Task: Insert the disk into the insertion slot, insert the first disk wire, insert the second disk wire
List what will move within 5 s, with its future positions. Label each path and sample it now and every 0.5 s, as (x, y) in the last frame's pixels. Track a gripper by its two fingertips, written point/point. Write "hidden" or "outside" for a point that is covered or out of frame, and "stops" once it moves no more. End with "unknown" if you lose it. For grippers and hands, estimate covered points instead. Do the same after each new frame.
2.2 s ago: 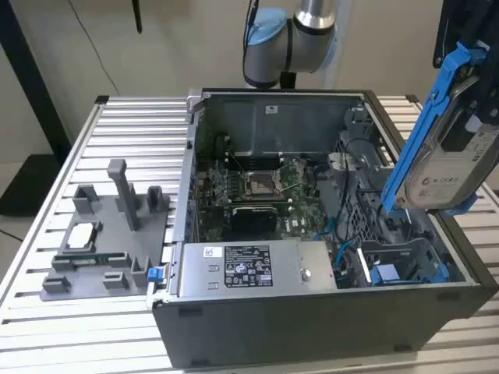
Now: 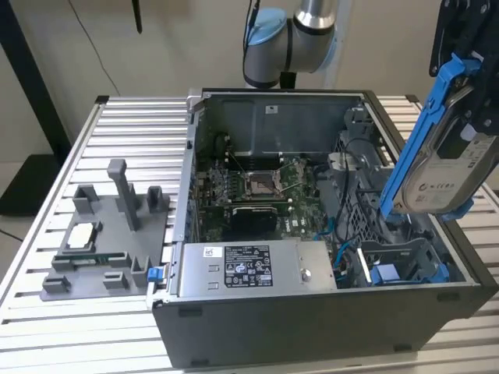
hard disk in blue caddy: (456, 143) (455, 146) (453, 150) (451, 153) (450, 156) (449, 158) (448, 160) (447, 161) (446, 163) stops
black two-finger gripper: (449, 156)/(444, 147) (447, 159)/(442, 150) (445, 163)/(439, 154) (443, 166)/(438, 157) (442, 169)/(436, 160) (440, 171)/(435, 162) (439, 172)/(434, 164) (439, 174)/(433, 165) (438, 175)/(433, 167) stops

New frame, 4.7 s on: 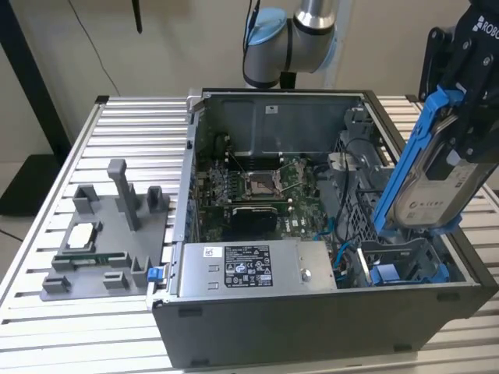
hard disk in blue caddy: (445, 165) (445, 166) (445, 166) (443, 169) (441, 173) (440, 177) (439, 178) (439, 179) stops
black two-finger gripper: (437, 178)/(432, 169) (437, 178)/(431, 170) (437, 178)/(431, 170) (435, 182)/(430, 173) (432, 186)/(427, 177) (430, 189)/(425, 181) (430, 190)/(425, 182) (429, 191)/(424, 183) stops

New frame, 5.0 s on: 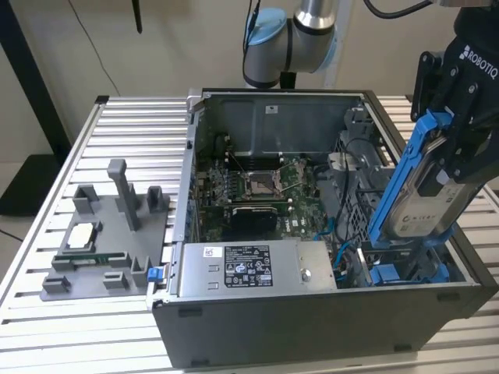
hard disk in blue caddy: (437, 182) (437, 182) (435, 187) (432, 193) (429, 198) (426, 201) (424, 205) (423, 207) (421, 211) (417, 218) (416, 221)
black two-finger gripper: (428, 194)/(423, 185) (428, 194)/(423, 185) (426, 200)/(421, 191) (425, 205)/(419, 196) (423, 210)/(418, 201) (420, 213)/(415, 204) (418, 216)/(413, 208) (416, 219)/(411, 210) (413, 223)/(409, 214) (409, 229)/(405, 221) (408, 231)/(403, 222)

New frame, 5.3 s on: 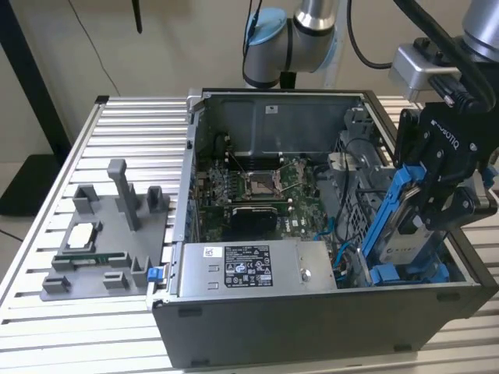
hard disk in blue caddy: (415, 222) (398, 253) (381, 284) stops
black two-finger gripper: (407, 232)/(402, 224) (410, 231)/(398, 215) (412, 228)/(395, 204) (412, 221)/(395, 194) (410, 215)/(395, 187) (407, 211)/(395, 184) (405, 211)/(393, 190) (402, 210)/(392, 194) (400, 206)/(393, 195) (397, 203)/(393, 196) (397, 203)/(394, 199)

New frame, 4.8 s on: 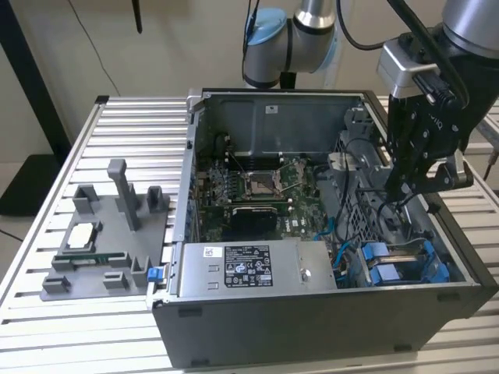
black disk cable: (374, 192) (376, 194) (377, 196) (379, 199) (380, 201) (383, 203) (386, 204) (389, 206) stops
black two-finger gripper: (396, 201)/(393, 196) (398, 207)/(395, 202) (400, 212)/(397, 208) (402, 218)/(398, 213) (402, 224)/(399, 220) (405, 231)/(402, 226) (408, 235)/(405, 230) (411, 238)/(408, 233) (411, 239)/(408, 235) stops

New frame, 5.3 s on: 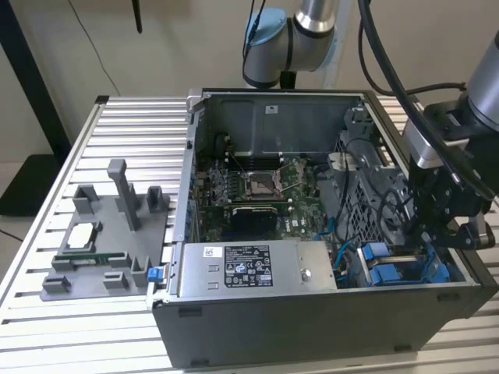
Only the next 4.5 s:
black two-finger gripper: (412, 244)/(409, 239) (412, 244)/(409, 240) (412, 245)/(409, 240) (412, 245)/(409, 241) (412, 247)/(408, 239) (412, 248)/(407, 236) (416, 242)/(410, 228) (423, 235)/(416, 219) (430, 227)/(423, 210) (441, 224)/(432, 210)

